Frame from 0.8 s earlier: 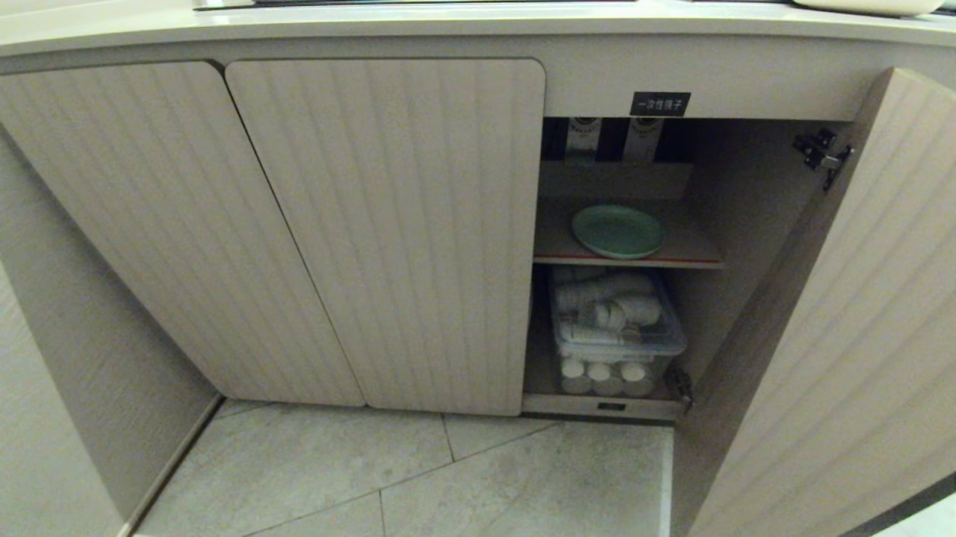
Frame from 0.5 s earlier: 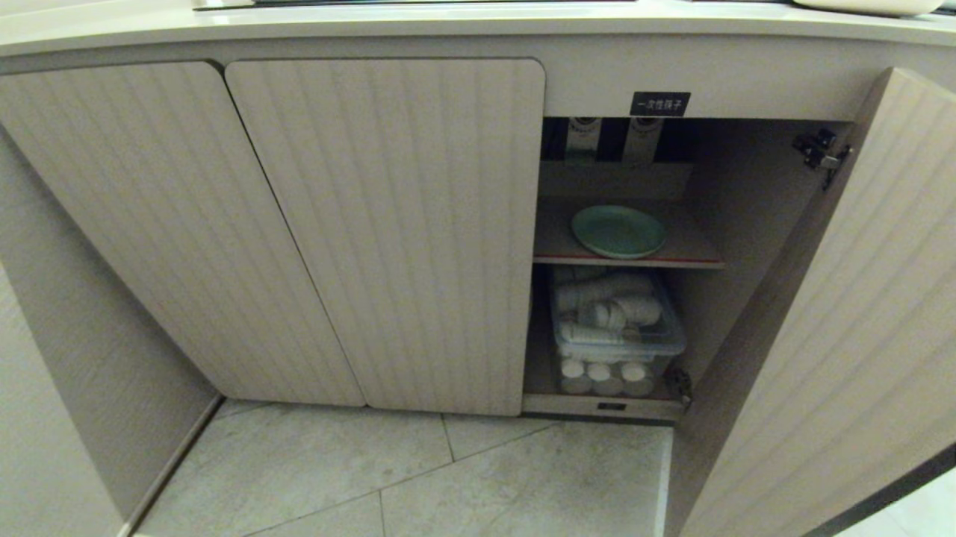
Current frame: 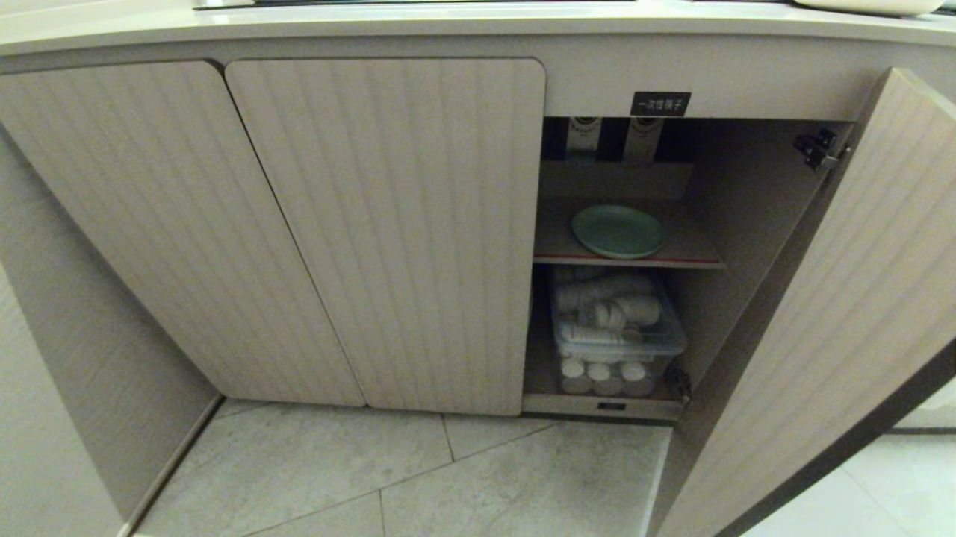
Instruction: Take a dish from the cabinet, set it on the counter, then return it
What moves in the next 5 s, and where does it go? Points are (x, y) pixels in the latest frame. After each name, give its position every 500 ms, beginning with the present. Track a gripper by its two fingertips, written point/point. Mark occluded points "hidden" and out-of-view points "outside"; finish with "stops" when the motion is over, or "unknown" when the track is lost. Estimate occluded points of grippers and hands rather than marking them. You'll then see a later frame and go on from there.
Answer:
beige ribbed cabinet door: (828, 328) (791, 310) (754, 291) (716, 268) (688, 240) (682, 225) (682, 220) stops
robot's right gripper: outside (903, 259)/(907, 258) (824, 245)/(828, 245) (738, 215)/(741, 215) (679, 186)/(682, 186) (656, 196)/(659, 196) (653, 192)/(656, 192) (671, 197)/(674, 197) (701, 201)/(704, 201) (809, 223)/(814, 222) outside

